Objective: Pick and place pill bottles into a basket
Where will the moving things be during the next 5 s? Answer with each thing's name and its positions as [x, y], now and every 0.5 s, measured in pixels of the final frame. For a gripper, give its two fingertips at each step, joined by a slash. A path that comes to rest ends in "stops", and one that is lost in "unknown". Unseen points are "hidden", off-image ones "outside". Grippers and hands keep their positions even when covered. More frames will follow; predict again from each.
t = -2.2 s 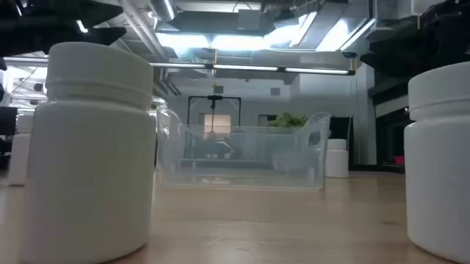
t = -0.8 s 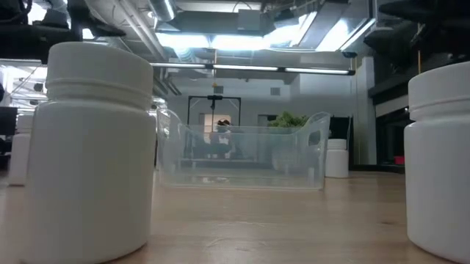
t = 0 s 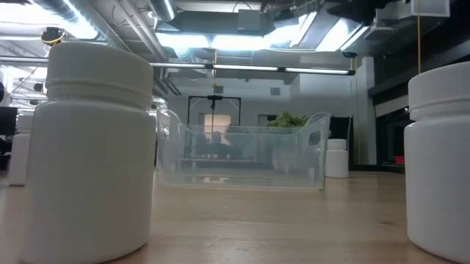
white pill bottle: hidden hidden hidden hidden hidden hidden hidden [163, 130] [204, 63] [239, 23] [247, 65]
robot's left gripper: outside [179, 63]/[189, 57] [175, 106]/[187, 97] [158, 136]/[171, 132] [165, 145]/[179, 141] [163, 153]/[176, 151] [156, 157]/[165, 157] [161, 154]/[166, 154] [207, 59]/[211, 50] [243, 31]/[246, 16] [235, 85]/[238, 72]
robot's right gripper: outside/[325, 8] outside outside outside outside outside outside outside outside outside outside

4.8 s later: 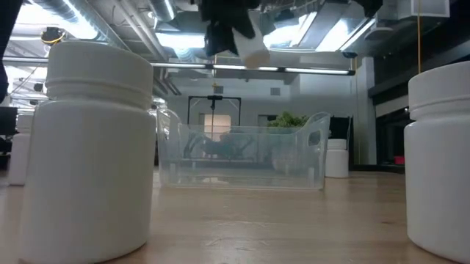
white pill bottle: [250, 40] [243, 102] [241, 151] [254, 153] stops
robot's left gripper: [245, 58]/[249, 41] [232, 116]/[234, 108] [239, 155]/[244, 156] [240, 156]/[257, 149] [248, 93]/[264, 72] outside outside outside [158, 11]/[173, 10] [161, 14]/[177, 13] [161, 15]/[177, 12]
robot's right gripper: outside outside outside outside outside outside outside/[317, 13] [317, 45]/[319, 59] [327, 88]/[334, 101] [337, 133]/[347, 142] [327, 153]/[337, 158]

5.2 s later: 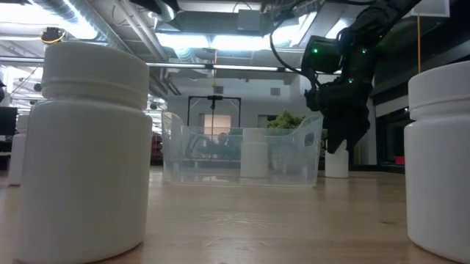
white pill bottle: [336, 158] [335, 158] [297, 110] [260, 62] [223, 69] [204, 100] [198, 122] [197, 146] [196, 151] stops
robot's left gripper: [162, 15]/[178, 12] [163, 15]/[179, 11] [163, 15]/[179, 11] [165, 14]/[181, 10] [167, 13]/[181, 11] [170, 12]/[182, 10] [170, 12]/[182, 10] [168, 11]/[180, 9] [167, 12]/[180, 9] [168, 11]/[180, 7] [169, 22]/[180, 20]
robot's right gripper: [328, 155]/[338, 160] [330, 154]/[335, 158] [300, 96]/[304, 101] [262, 38]/[263, 47] [213, 54]/[216, 62] [203, 97]/[207, 103] [194, 121]/[198, 125] [193, 139]/[199, 142] [196, 131]/[209, 138] [251, 60]/[259, 64] outside

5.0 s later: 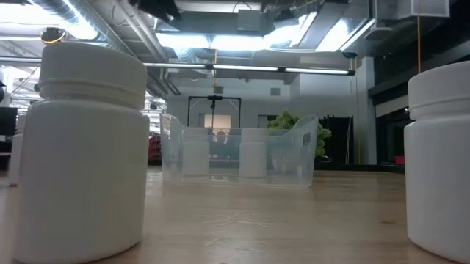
robot's left gripper: [169, 22]/[180, 20] [168, 32]/[181, 28] stops
robot's right gripper: outside [463, 55]/[448, 68] outside outside outside outside outside outside outside outside outside

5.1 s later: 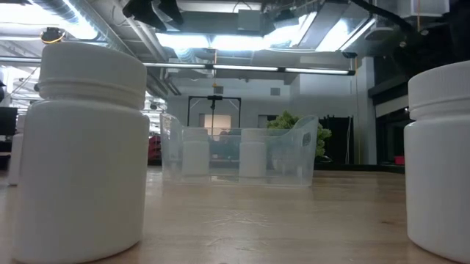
white pill bottle: hidden hidden [342, 89] [325, 90] [303, 91] [298, 91] [288, 84] [282, 89] [283, 113] [279, 136] [275, 150]
robot's left gripper: [166, 31]/[182, 25] [167, 31]/[182, 26] [167, 30]/[181, 27] [171, 24]/[185, 22] [173, 18]/[187, 16] [158, 13]/[176, 15] [154, 16]/[172, 18] [157, 16]/[174, 18] [160, 16]/[176, 17] stops
robot's right gripper: outside [429, 119]/[433, 122] [353, 96]/[361, 102] [322, 93]/[330, 99] [299, 91]/[307, 98] [296, 91]/[301, 98] [282, 77]/[285, 85] [285, 86]/[287, 94] [285, 113]/[288, 119] [280, 146]/[282, 148] [276, 148]/[281, 151]

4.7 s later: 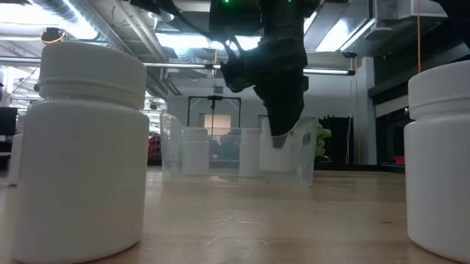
robot's left gripper: [160, 14]/[176, 16] [161, 15]/[176, 16] [161, 16]/[176, 17] [159, 23]/[172, 27] [152, 51]/[161, 34] [114, 76]/[125, 51] [86, 71]/[98, 44] [59, 82]/[49, 56] [42, 84]/[22, 54] [57, 103]/[46, 75] [49, 136]/[42, 119]
robot's right gripper: [277, 148]/[280, 150] [276, 148]/[283, 151] [275, 119]/[283, 125] [283, 68]/[289, 67] [307, 22]/[312, 29] [317, 32]/[321, 37] [318, 1]/[318, 12] [316, 1]/[320, 13] [307, 10]/[311, 23] outside/[313, 13] outside/[324, 9]

